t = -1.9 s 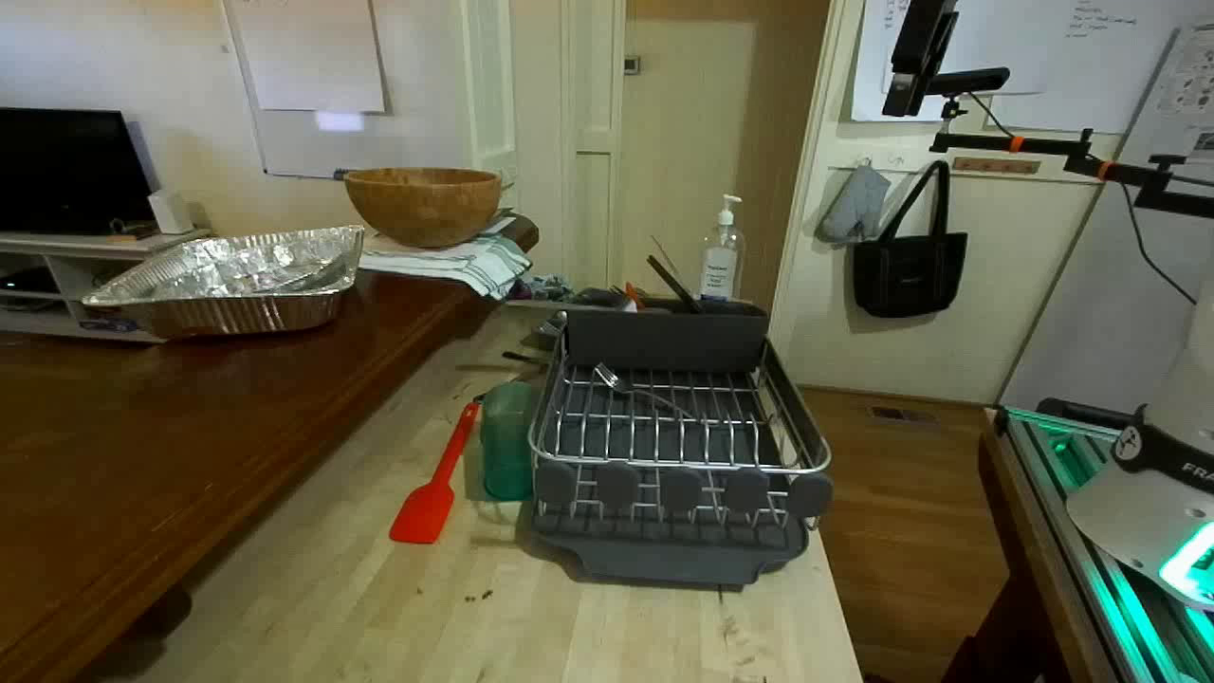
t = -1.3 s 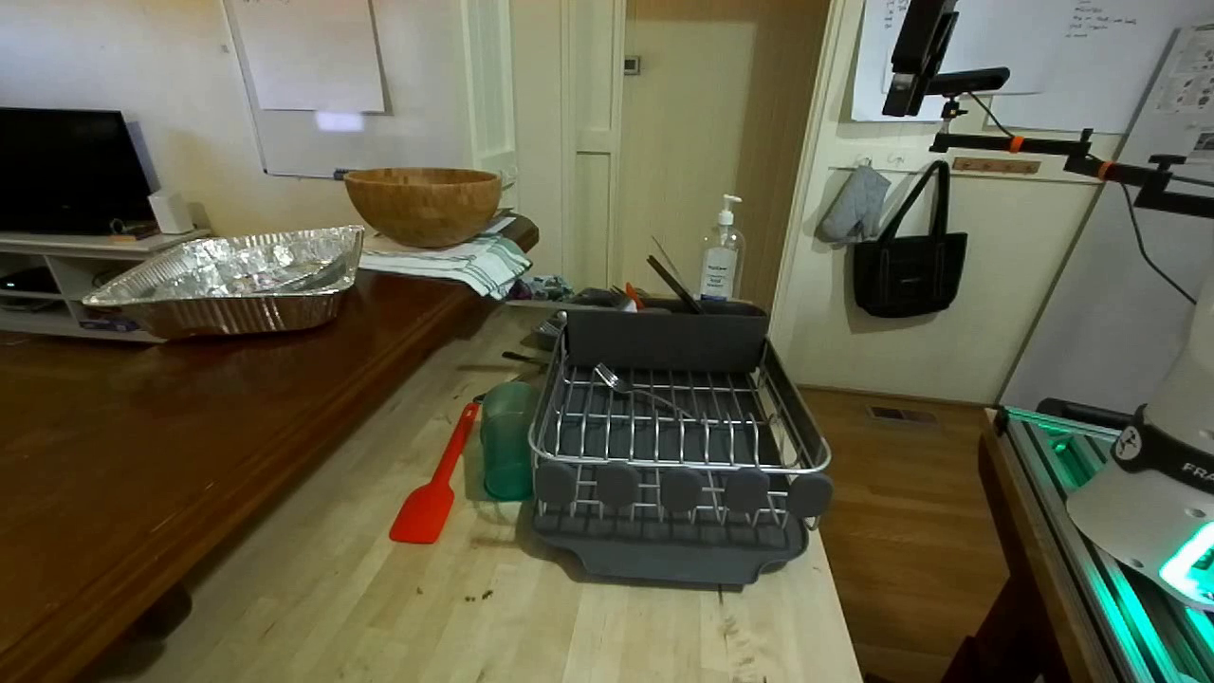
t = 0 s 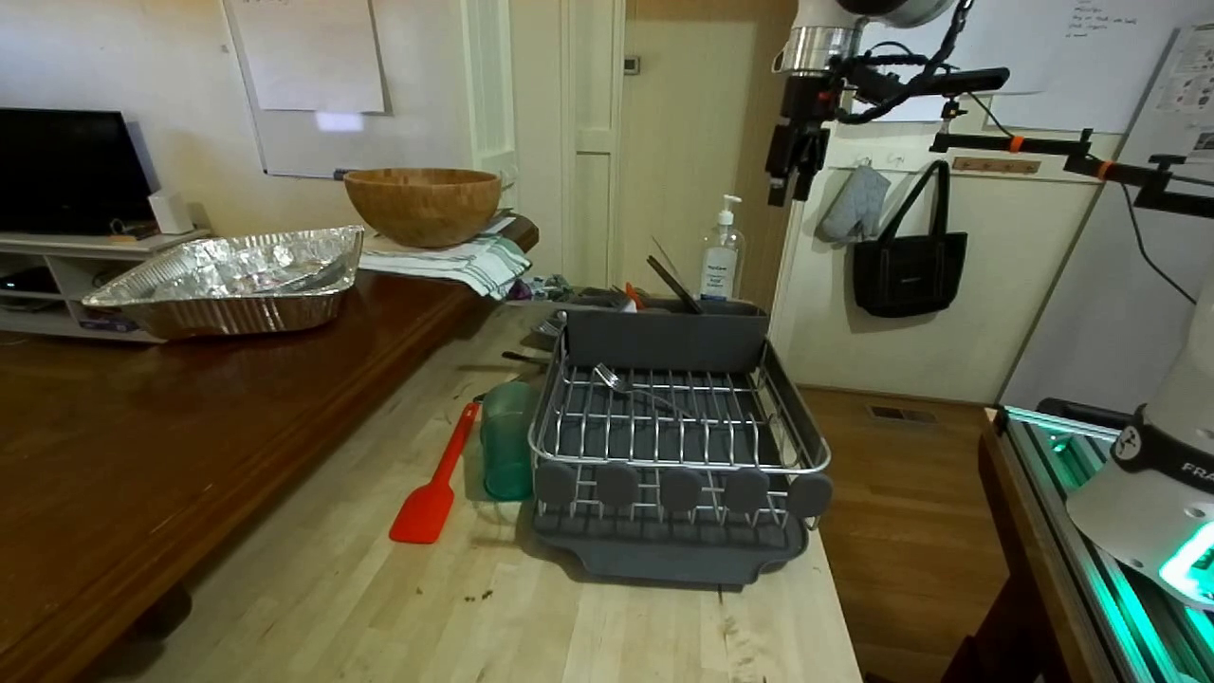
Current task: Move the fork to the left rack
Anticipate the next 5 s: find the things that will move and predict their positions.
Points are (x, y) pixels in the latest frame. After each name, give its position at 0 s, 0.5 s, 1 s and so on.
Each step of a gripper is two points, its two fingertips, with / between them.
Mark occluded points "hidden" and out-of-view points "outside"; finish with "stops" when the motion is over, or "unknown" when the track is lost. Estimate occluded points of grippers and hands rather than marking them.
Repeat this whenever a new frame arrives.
gripper: (800, 200)/(777, 206) (775, 226)/(751, 236) (765, 230)/(741, 240) (703, 285)/(687, 299) (678, 294)/(662, 306) (667, 296)/(657, 308) (649, 314)/(648, 320) (642, 331)/(639, 336) (628, 342)/(623, 345) (622, 343)/(615, 347) (618, 348)/(616, 349)

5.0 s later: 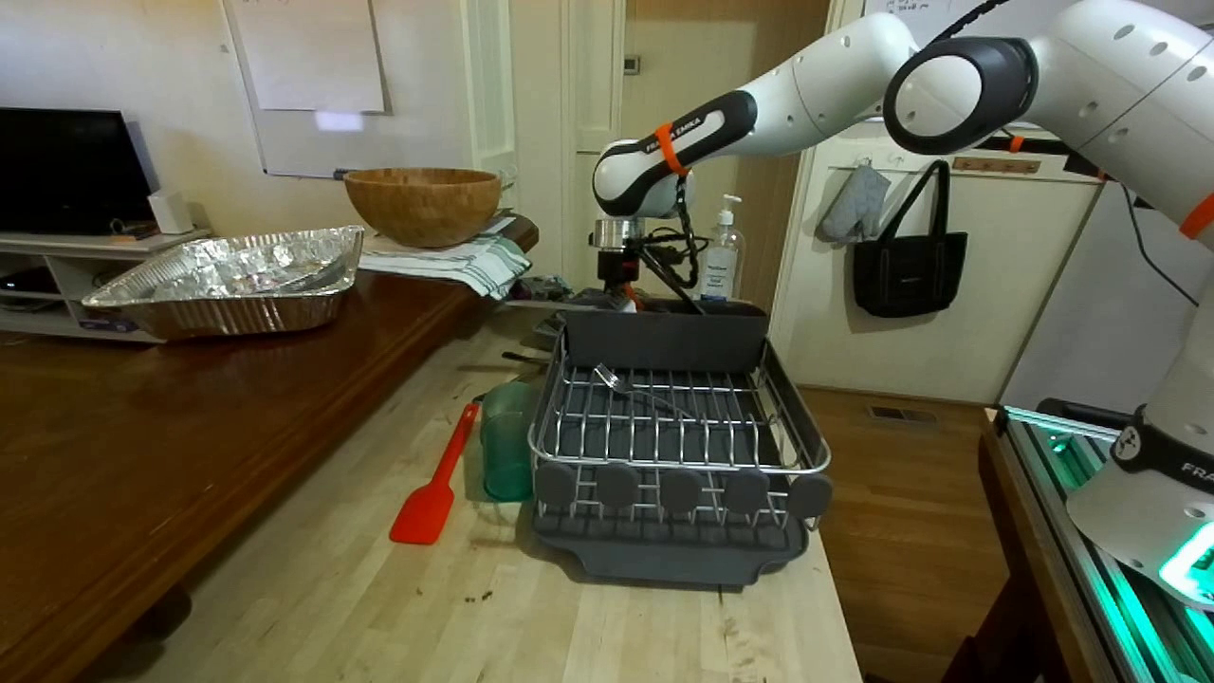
silver fork: hidden hidden hidden (632, 298) (633, 287) (637, 263) (646, 232) (672, 219) (708, 219) (744, 222) (741, 228)
gripper: (618, 348)/(616, 349) (621, 350)/(618, 352) (624, 353)/(623, 353) (617, 305)/(617, 305) (615, 273)/(615, 273) (618, 246)/(618, 246) (626, 215)/(625, 215) (651, 197)/(651, 197) (694, 202)/(694, 202) (721, 203)/(721, 203) (719, 209)/(719, 209)

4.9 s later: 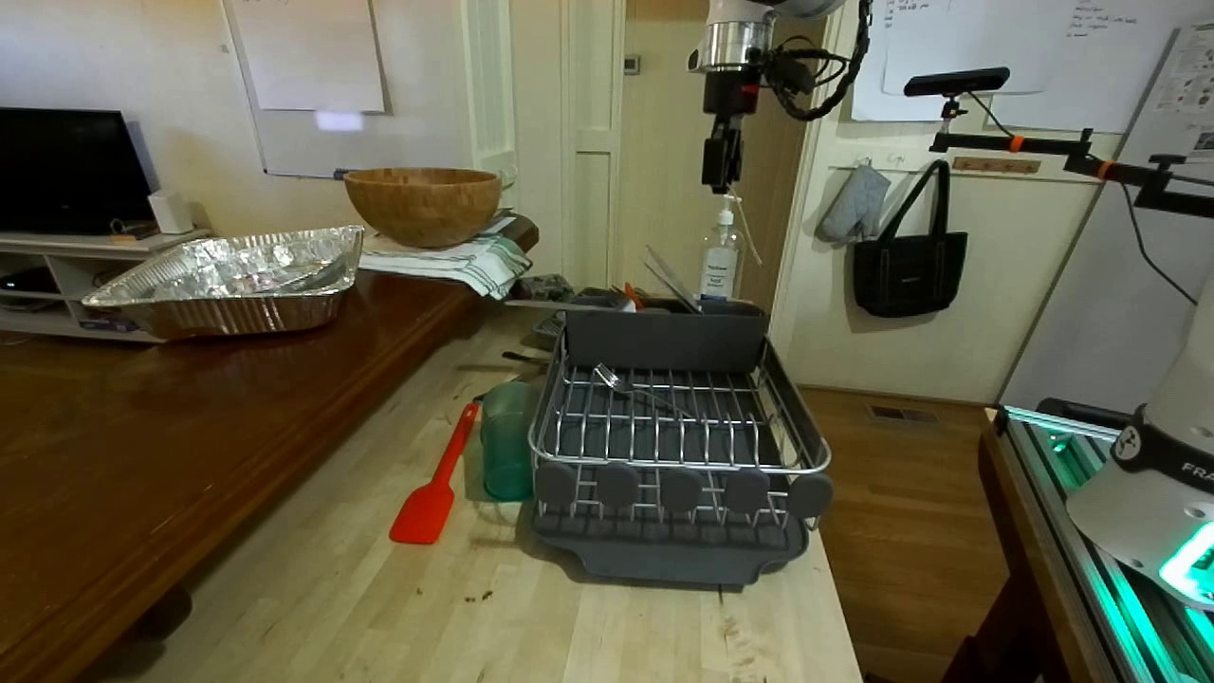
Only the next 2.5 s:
silver fork: (744, 226) (728, 242) (713, 263) (702, 281) (698, 294) (694, 304)
gripper: (720, 207)/(720, 207) (705, 223)/(705, 223) (687, 246)/(687, 246) (685, 261)/(685, 261) (705, 285)/(705, 285) (704, 251)/(704, 264)

